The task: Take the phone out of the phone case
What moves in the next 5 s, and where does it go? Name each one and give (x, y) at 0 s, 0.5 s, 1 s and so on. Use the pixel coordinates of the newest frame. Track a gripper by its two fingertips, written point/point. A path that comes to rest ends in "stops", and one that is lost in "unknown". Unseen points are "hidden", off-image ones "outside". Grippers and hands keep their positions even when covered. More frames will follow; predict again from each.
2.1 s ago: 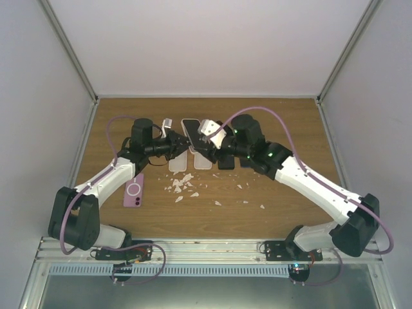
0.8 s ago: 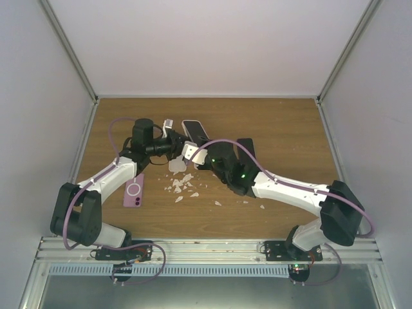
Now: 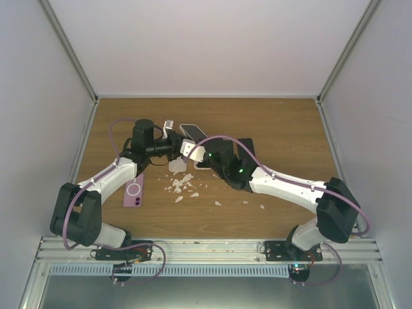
black phone: (196, 138) (197, 134) (208, 122) (238, 128) (261, 140) (270, 147) (271, 150) (269, 152) stops
robot's left gripper: (195, 144)/(195, 142) (191, 148)/(192, 146) (188, 152)/(190, 151) (188, 151)/(189, 150) stops
robot's right gripper: (196, 141)/(197, 139) (198, 135)/(199, 133) (211, 123)/(212, 122) (244, 129)/(245, 127) (269, 142)/(270, 140) (274, 152)/(275, 150) (271, 150)/(271, 148) (267, 156)/(268, 151) (265, 161)/(268, 152) stops

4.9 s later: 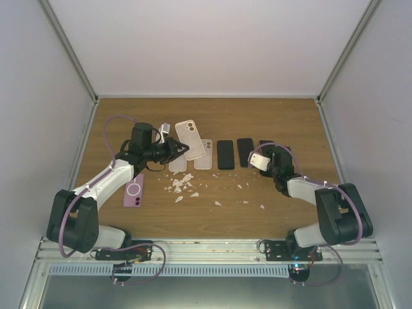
pale translucent phone case: (190, 140) (189, 140) (189, 140) (180, 143) (164, 148) (157, 154) stops
robot's left gripper: (187, 149)/(188, 148) (186, 149)/(187, 148) (186, 149)/(187, 148) (178, 152)/(179, 151) (158, 156)/(159, 156) (150, 162)/(151, 162) (150, 161)/(151, 161) (149, 161)/(151, 161) (140, 159)/(150, 159) (127, 158)/(147, 160) (130, 176)/(148, 188)
robot's right gripper: (264, 162)/(268, 149) (262, 165)/(267, 149) (260, 167)/(266, 147) (254, 152)/(265, 130) (248, 145)/(264, 125) (244, 149)/(260, 130) (243, 151)/(259, 132) stops

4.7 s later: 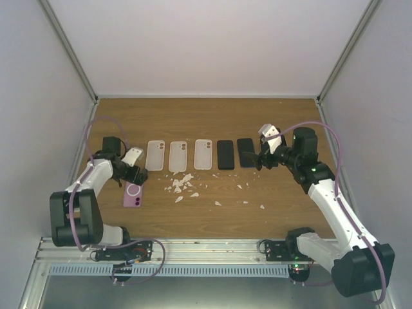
phone in purple case: (133, 190) (133, 190) (129, 188) (125, 185) (124, 184) (131, 190) (137, 196) (154, 203) (169, 209) stops
robot's left gripper: (128, 171)/(147, 178) (131, 182)/(147, 197) (122, 178)/(140, 190) (116, 177)/(135, 185) (114, 174)/(133, 181) (116, 172)/(133, 178) (125, 179)/(140, 188) (164, 191)/(170, 208) (175, 193)/(181, 215) (166, 197)/(174, 218) (167, 198)/(173, 213)

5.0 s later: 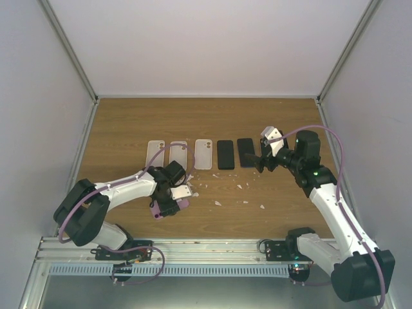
phone in purple case: (169, 207) (179, 201) (191, 198) (203, 194) (205, 196) (205, 195) (201, 183) (206, 142) (208, 122) (208, 109) (206, 105)
robot's left gripper: (167, 198)/(173, 214) (177, 192)/(183, 209) (190, 189)/(195, 204) (201, 188)/(206, 200) (204, 192)/(209, 201) (205, 192)/(210, 200) (180, 144)/(187, 152) (170, 130)/(175, 142) (186, 131)/(187, 146) (193, 121)/(192, 128) (201, 120)/(200, 124)
robot's right gripper: (246, 155)/(262, 136) (242, 158)/(256, 139) (231, 185)/(233, 162) (225, 204)/(219, 183) (219, 201)/(213, 189) (215, 193)/(214, 191) (214, 184)/(214, 182) (218, 148)/(219, 145) (218, 129)/(218, 128) (214, 121)/(214, 120) (213, 117)/(213, 116)

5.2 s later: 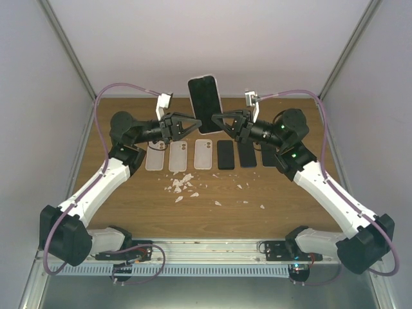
phone in purple case: (206, 104) (213, 126) (216, 133) (219, 129) (221, 129) (222, 130) (223, 126) (224, 124) (223, 128) (223, 129) (226, 122)
robot's left gripper: (201, 121)/(201, 122) (204, 139)/(203, 140) (204, 145)/(203, 149) (203, 143)/(203, 150) (202, 145)/(202, 149) (202, 144)/(203, 148) (201, 144)/(200, 153) (205, 141)/(205, 146) (204, 140)/(204, 143) (200, 139)/(203, 142) (201, 134)/(203, 143)
robot's right gripper: (213, 117)/(213, 116) (213, 130)/(215, 124) (215, 138)/(215, 136) (217, 133)/(217, 132) (218, 133)/(218, 132) (220, 135)/(220, 134) (221, 130)/(221, 129) (221, 129)/(221, 129) (222, 125)/(222, 125) (220, 134)/(220, 133) (224, 125)/(224, 124)

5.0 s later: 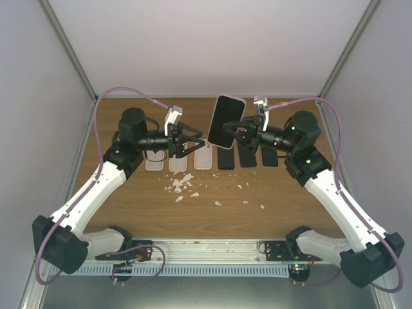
phone in purple case: (227, 122) (225, 120) (224, 118) (226, 119) (232, 125) (229, 130) (228, 131) (227, 131) (229, 126) (228, 124) (227, 122)
robot's left gripper: (202, 134)/(204, 143) (204, 132)/(207, 137) (203, 132)/(205, 135) (201, 131)/(202, 135) (190, 142)/(194, 143) (200, 140)/(200, 152) (204, 141)/(202, 156) (206, 141)/(204, 155) (204, 136)/(205, 145) (204, 135)/(206, 142) (203, 134)/(204, 139)
robot's right gripper: (224, 125)/(224, 124) (222, 124)/(223, 123) (221, 122)/(221, 122) (219, 120)/(220, 120) (229, 130)/(228, 129) (226, 135)/(226, 134) (225, 136)/(225, 134) (225, 137)/(224, 135) (225, 131)/(225, 130) (225, 130)/(225, 129) (222, 128)/(222, 127)

